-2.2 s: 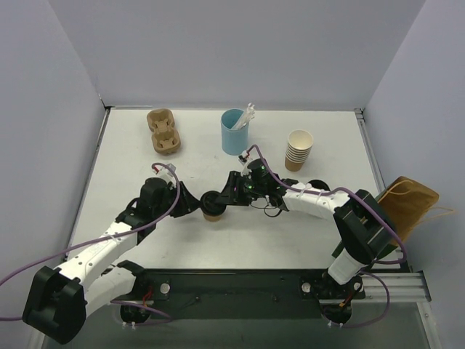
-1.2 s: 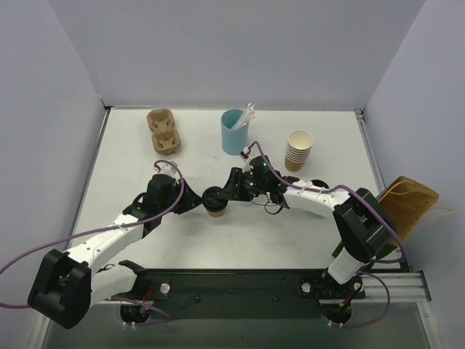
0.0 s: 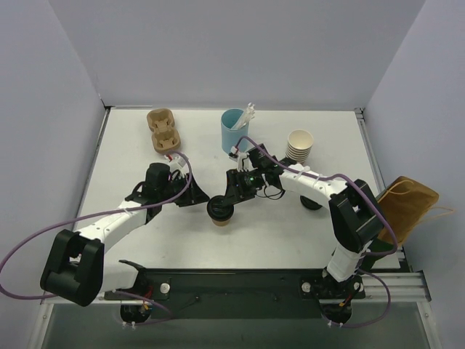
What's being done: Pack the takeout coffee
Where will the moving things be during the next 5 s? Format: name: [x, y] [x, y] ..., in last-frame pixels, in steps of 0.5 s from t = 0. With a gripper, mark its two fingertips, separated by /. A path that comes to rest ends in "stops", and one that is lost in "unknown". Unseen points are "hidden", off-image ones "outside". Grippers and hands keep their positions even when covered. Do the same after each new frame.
robot's left gripper: [203, 199]/[210, 198] [203, 202]/[210, 201] [204, 202]/[210, 201] [207, 202]/[213, 200] [201, 204]/[210, 202] [195, 181]/[213, 183] [208, 198]/[228, 207] [213, 197]/[231, 205] [212, 192]/[232, 200] [150, 177]/[176, 174] [136, 196]/[161, 192]
robot's right gripper: [223, 206]/[229, 205] [224, 205]/[230, 204] [225, 204]/[230, 203] [227, 202]/[232, 202] [226, 203]/[232, 203] [230, 195]/[245, 194] [247, 193]/[265, 189] [251, 193]/[270, 189] [254, 193]/[273, 189] [228, 201]/[249, 193] [213, 208]/[233, 196]

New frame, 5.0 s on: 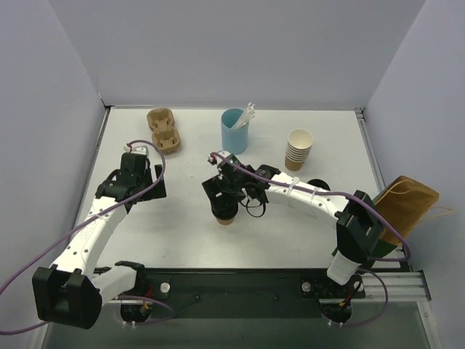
brown coffee cup with black lid: [225, 210] [228, 205] [241, 184] [253, 162] stops
robot's left gripper: [136, 196]/[161, 192] [136, 196]/[161, 192] [137, 196]/[163, 193] [138, 196]/[163, 193] [138, 196]/[163, 193] [138, 195]/[164, 192] [142, 195]/[167, 193] [142, 195]/[168, 193] [143, 195]/[168, 193] [143, 195]/[169, 194] [147, 195]/[172, 195]
robot's right gripper: [213, 208]/[233, 196] [215, 209]/[233, 198] [236, 168]/[255, 165] [242, 156]/[263, 155] [248, 152]/[270, 151] [319, 124]/[345, 133] [383, 163]/[408, 181] [372, 187]/[388, 199] [383, 183]/[383, 183] [392, 172]/[393, 173] [376, 178]/[389, 188]

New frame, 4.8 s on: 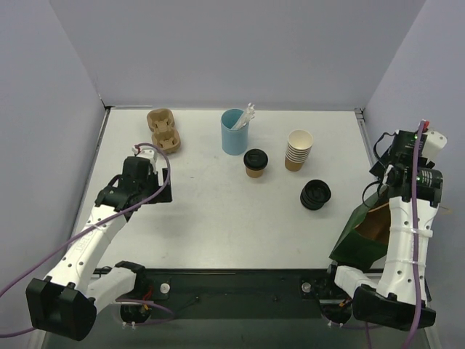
green paper bag: [377, 224] [376, 225] [378, 214] [383, 179] [339, 164] [276, 181] [246, 196] [242, 198] stops
robot's left gripper: [145, 195]/[170, 194] [147, 196]/[172, 196] [147, 196]/[172, 196] [146, 194]/[172, 195] [133, 190]/[160, 188] [124, 191]/[152, 186] [122, 192]/[150, 187] [122, 192]/[150, 187] [129, 158]/[156, 153] [150, 118]/[169, 115] [157, 124]/[171, 122]
robot's right gripper: [384, 174]/[396, 182] [378, 183]/[383, 187] [387, 180]/[387, 180] [410, 138]/[410, 138] [311, 131]/[311, 131] [242, 184]/[242, 184] [218, 203]/[218, 203] [213, 212]/[216, 194] [218, 187]/[231, 168] [258, 195]/[275, 180] [260, 192]/[277, 178]

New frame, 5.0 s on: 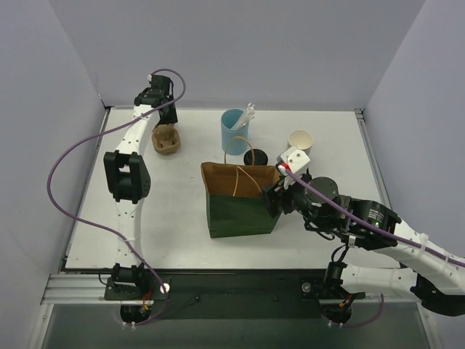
robot's left gripper: [157, 124]/[171, 122] [156, 124]/[170, 122] [155, 126]/[168, 124] [156, 127]/[168, 125] [157, 128]/[168, 126] [158, 128]/[167, 127] [158, 126]/[167, 125] [157, 132]/[167, 131] [157, 132]/[166, 131] stops

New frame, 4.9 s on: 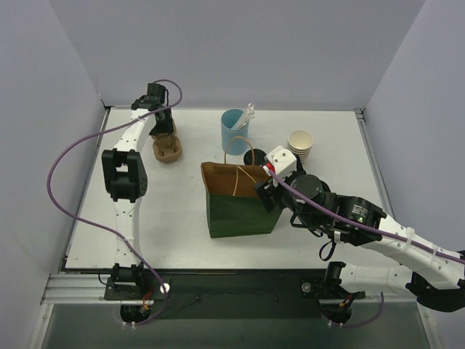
green paper bag: [241, 198] [241, 198] [241, 198] [241, 198] [241, 198] [243, 202] [246, 206] stops
brown pulp cup carrier: [165, 137] [164, 137] [162, 133] [176, 120] [191, 106] [210, 123] [230, 141] [237, 150] [239, 158] [239, 163] [243, 168]
robot's left gripper: [156, 135]/[168, 133] [158, 135]/[166, 134] [156, 131]/[164, 130] [158, 122]/[166, 122] [183, 100]/[193, 105] [207, 132]/[214, 138] [229, 139]/[233, 147] [233, 143]/[237, 152] [236, 154]/[239, 162] [237, 158]/[239, 167] [243, 162]/[244, 172]
robot's right gripper: [259, 187]/[276, 173] [259, 187]/[277, 172] [259, 186]/[277, 172] [257, 187]/[275, 173] [261, 197]/[276, 180] [245, 200]/[253, 181] [247, 196]/[247, 196] [248, 197]/[248, 197] [248, 201]/[248, 201] stops

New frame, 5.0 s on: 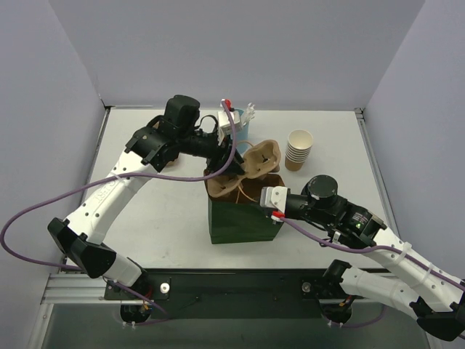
green paper bag: [245, 207] [243, 207] [238, 206] [238, 206] [238, 206] [238, 205] [238, 205] [233, 198] [227, 193] stops
brown pulp cup carrier: [243, 169] [240, 173] [238, 181] [238, 186] [238, 191] [238, 200] [238, 206] [234, 202] [228, 200] stops
robot's left gripper: [243, 163]/[244, 172] [239, 168]/[241, 177] [237, 175]/[239, 184] [237, 183]/[237, 183] [233, 187]/[233, 187] [230, 182]/[232, 187] [196, 157]/[212, 167] [179, 173]/[197, 175] [171, 177]/[191, 175] [178, 175]/[198, 173] [172, 168]/[189, 166]
robot's right gripper: [249, 202]/[249, 202] [249, 202]/[249, 202] [250, 206]/[251, 199] [261, 194]/[269, 181] [270, 171]/[279, 166] [271, 176]/[280, 173] [268, 179]/[275, 177] [260, 167]/[260, 167] [257, 168]/[257, 168] [264, 173]/[264, 173] [263, 178]/[263, 178]

